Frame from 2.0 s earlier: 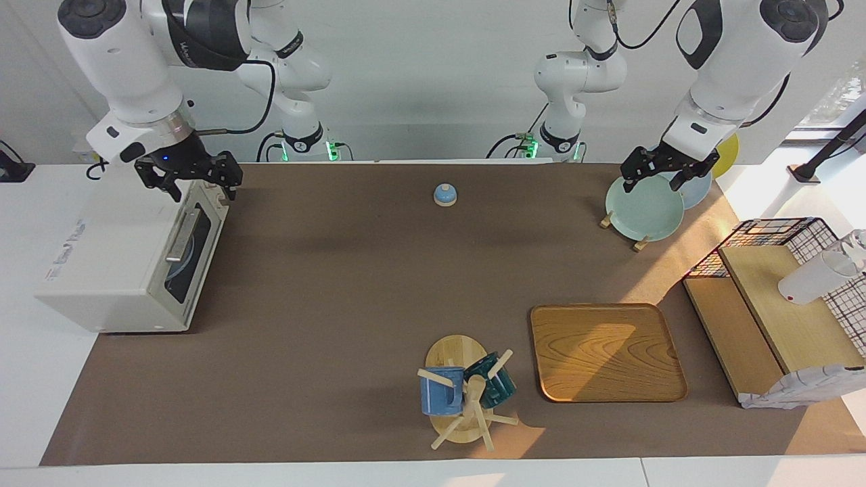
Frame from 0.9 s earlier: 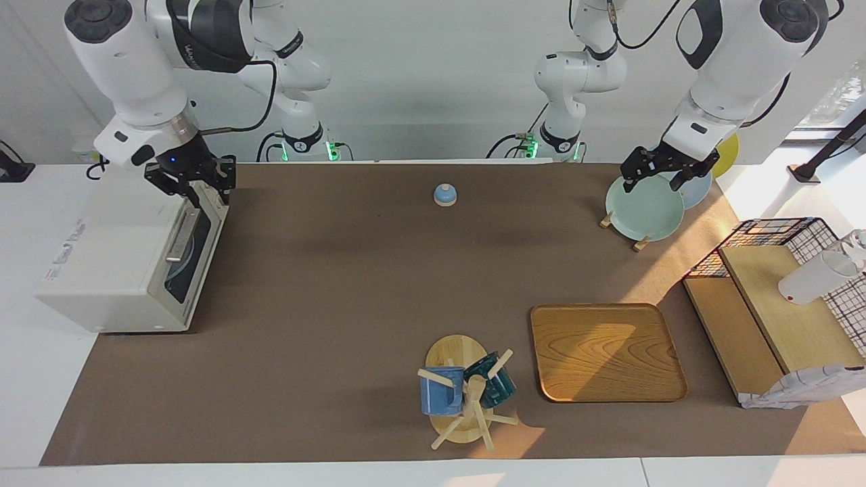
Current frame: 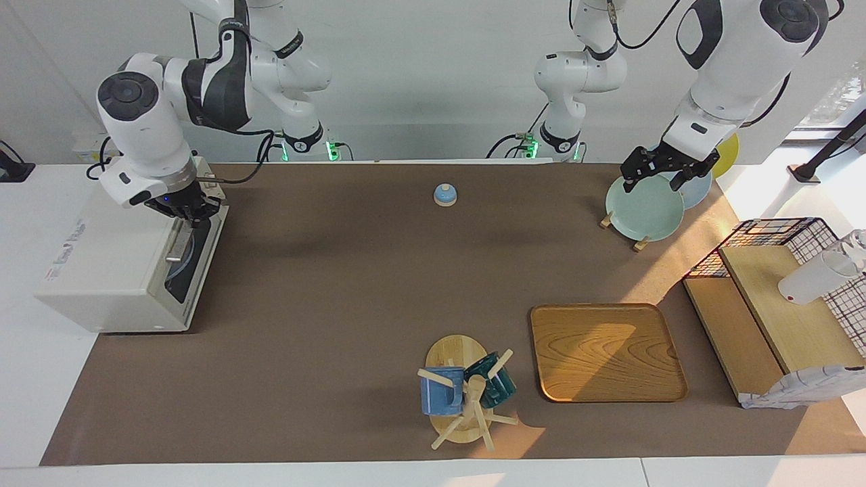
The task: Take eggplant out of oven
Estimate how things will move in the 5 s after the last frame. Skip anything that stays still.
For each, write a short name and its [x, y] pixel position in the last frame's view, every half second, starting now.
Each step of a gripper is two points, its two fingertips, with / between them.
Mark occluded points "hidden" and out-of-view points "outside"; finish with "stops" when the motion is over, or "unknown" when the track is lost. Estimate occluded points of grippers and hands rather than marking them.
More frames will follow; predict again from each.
toaster oven door: [192, 253] [194, 254] [218, 264] [231, 269] stops
light blue plate: [177, 252] [177, 252] [177, 252] [183, 253] [195, 256] [196, 256] [197, 256] [197, 260] [268, 256] [369, 252] [444, 271]
dark purple eggplant: hidden hidden [162, 257] [169, 257] [184, 256] [184, 258] [184, 258] [185, 262] [256, 260] [357, 255] [432, 273]
robot's right gripper: [189, 223]/[190, 223] [185, 227]/[185, 227] [241, 247]/[241, 247] [268, 270]/[269, 270] [278, 267]/[278, 267] [242, 252]/[265, 254] [228, 253]/[253, 254] [235, 254]/[237, 254] [312, 244]/[313, 244] [429, 250]/[430, 250] [477, 264]/[478, 264]

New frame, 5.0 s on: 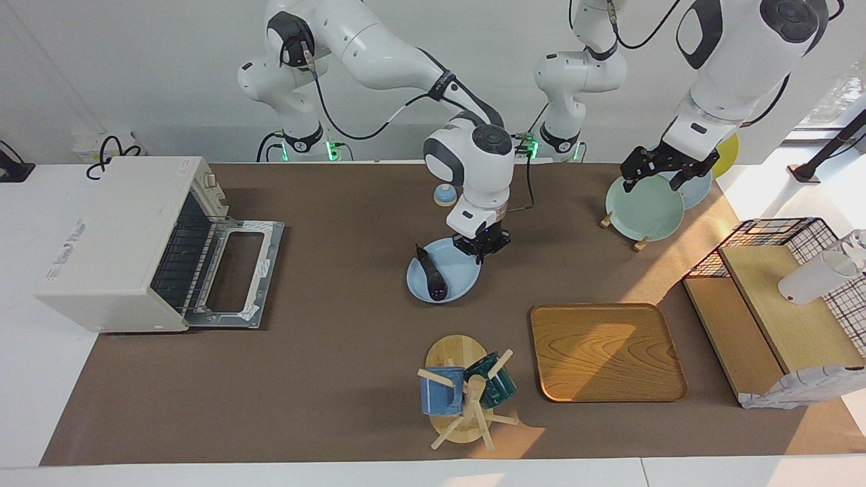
toaster oven door: [235, 273] [235, 273] [235, 273] [235, 273] [235, 273] [219, 264] [192, 253] stops
dark purple eggplant: [432, 273] [437, 272] [442, 271] [448, 271] [449, 272] [449, 273] [448, 273] [450, 274] [479, 288] [571, 320] [626, 356]
robot's left gripper: [627, 189]/[671, 187] [627, 189]/[671, 187] [624, 190]/[668, 187] [590, 208]/[632, 205] [486, 249]/[524, 248] [433, 259]/[469, 261] [429, 268]/[462, 270] [440, 272]/[451, 272] [470, 284]/[481, 284] [583, 312]/[595, 312] [610, 344]/[621, 343]
robot's right gripper: [476, 264]/[477, 264] [473, 266]/[490, 264] [391, 265]/[392, 265] [297, 279]/[297, 280] [274, 276]/[275, 276] [264, 265]/[264, 265] [187, 232]/[188, 232] [187, 213]/[204, 213] [185, 199]/[231, 196] [189, 197]/[238, 193] [188, 193]/[237, 189]

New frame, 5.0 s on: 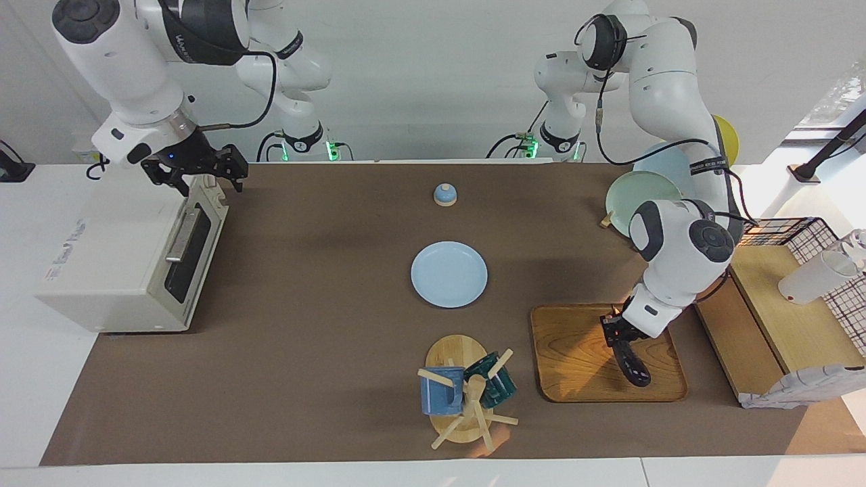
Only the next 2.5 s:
robot's left gripper: [610, 342]/[621, 342] [605, 347]/[616, 347] [605, 339]/[644, 339] [635, 277]/[677, 274] [640, 204]/[684, 201] [622, 195]/[664, 192]

